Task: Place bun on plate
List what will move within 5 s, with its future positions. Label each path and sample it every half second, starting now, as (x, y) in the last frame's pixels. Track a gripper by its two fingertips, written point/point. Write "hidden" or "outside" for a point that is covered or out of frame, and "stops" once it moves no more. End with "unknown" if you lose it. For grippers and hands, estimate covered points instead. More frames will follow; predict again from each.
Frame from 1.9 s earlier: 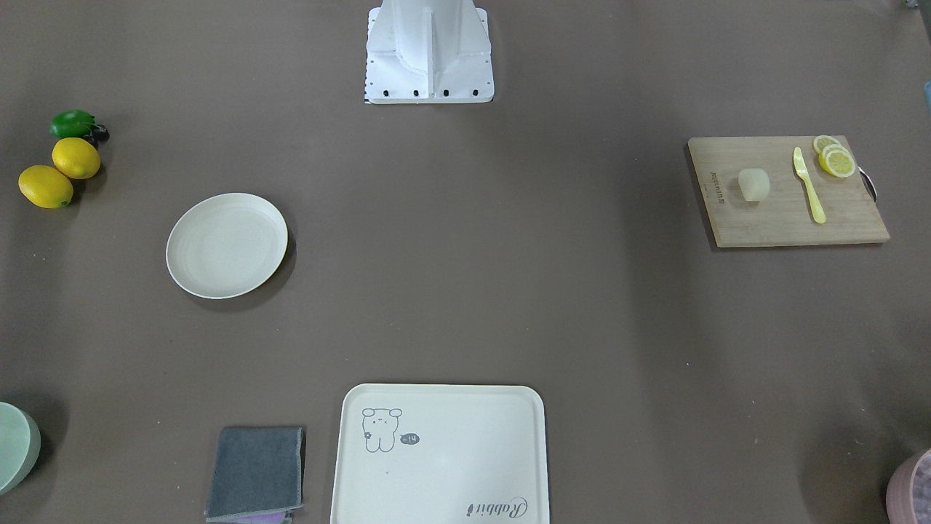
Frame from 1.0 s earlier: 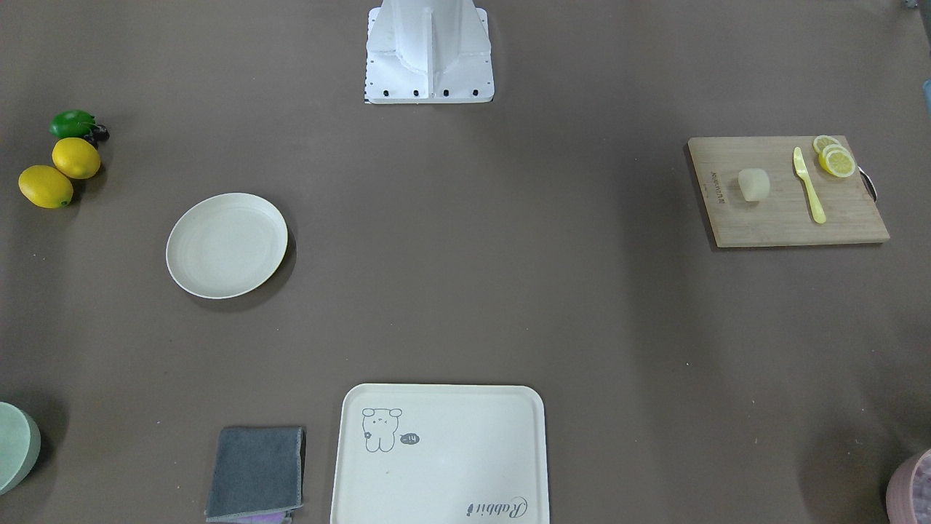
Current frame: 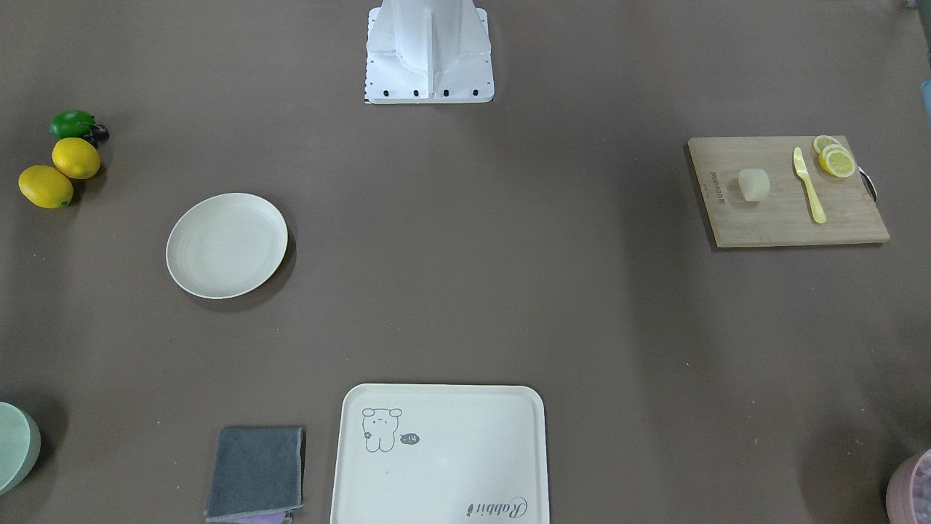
round white plate: (227, 246) (227, 246) (227, 246) (227, 246) (227, 246) (227, 246) (227, 246) (236, 238) (246, 230) (320, 234) (373, 242)
robot's left gripper: outside outside outside outside outside outside outside outside outside outside outside/(929, 277)
robot's right gripper: outside outside outside (66, 248)/(8, 257) (169, 239)/(118, 248) (207, 234)/(160, 241) (196, 227)/(162, 234) (184, 234)/(181, 235) (212, 231)/(210, 231) (285, 237)/(283, 238) (334, 234)/(332, 234)

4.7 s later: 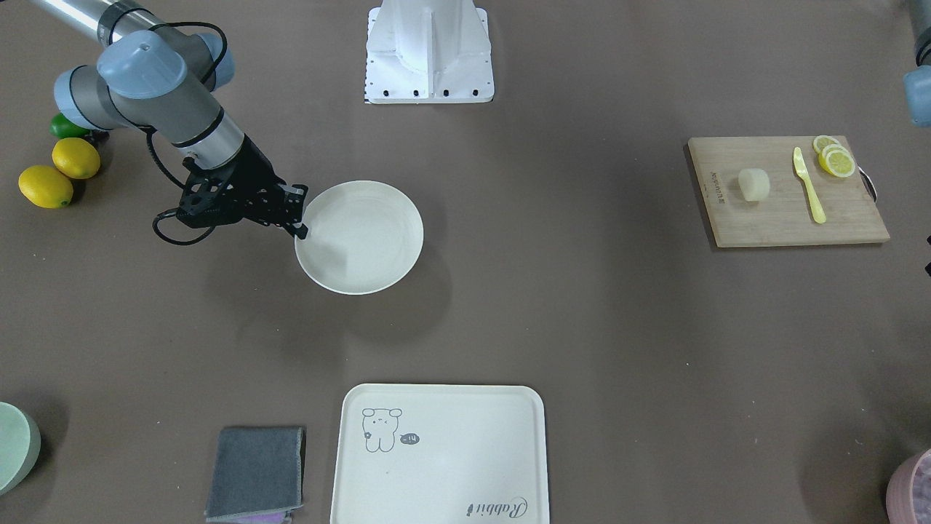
round white plate: (359, 237) (381, 245) (403, 254) (425, 262) stops
pale bun: (754, 183) (754, 183) (754, 183) (754, 183) (754, 183) (754, 183) (754, 183) (751, 185) (711, 206) (670, 226) (627, 246)
robot's left gripper: outside outside/(910, 274) (903, 264)/(850, 263) (810, 218)/(762, 219) (812, 186)/(767, 187) (798, 189)/(759, 189) (781, 188)/(744, 187) (771, 187)/(743, 185) (763, 183)/(752, 182) (726, 209)/(719, 208) (641, 248)/(638, 248)
robot's right gripper: (305, 236)/(303, 237) (356, 234)/(354, 235) (378, 246)/(376, 246) (388, 254)/(363, 255) (381, 261)/(331, 262) (376, 265)/(326, 265) stops

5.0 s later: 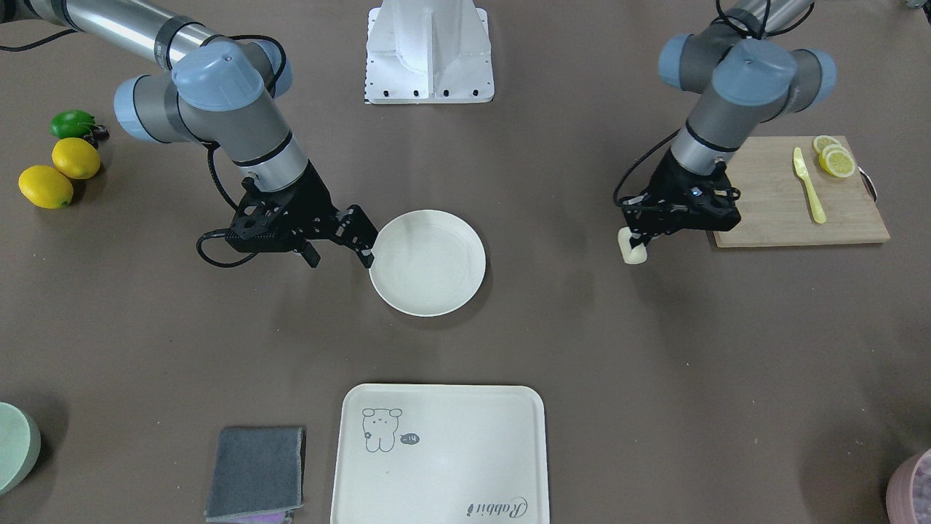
pale bun: (631, 246) (542, 247) (454, 249) (431, 254) (427, 259) (421, 262) stops
robot's left gripper: (648, 248)/(644, 247) (529, 242)/(525, 242) (454, 248)/(451, 248) (430, 253)/(425, 254) (449, 250)/(410, 252) (494, 251)/(442, 251) (562, 269)/(504, 269) (712, 274)/(651, 275) (927, 274)/(860, 273) outside outside
robot's right gripper: (371, 265)/(321, 265) (347, 274)/(296, 273) (229, 282)/(177, 283) (136, 282)/(83, 284) (99, 279)/(47, 281) (74, 269)/(20, 270) (11, 237)/outside outside outside outside outside

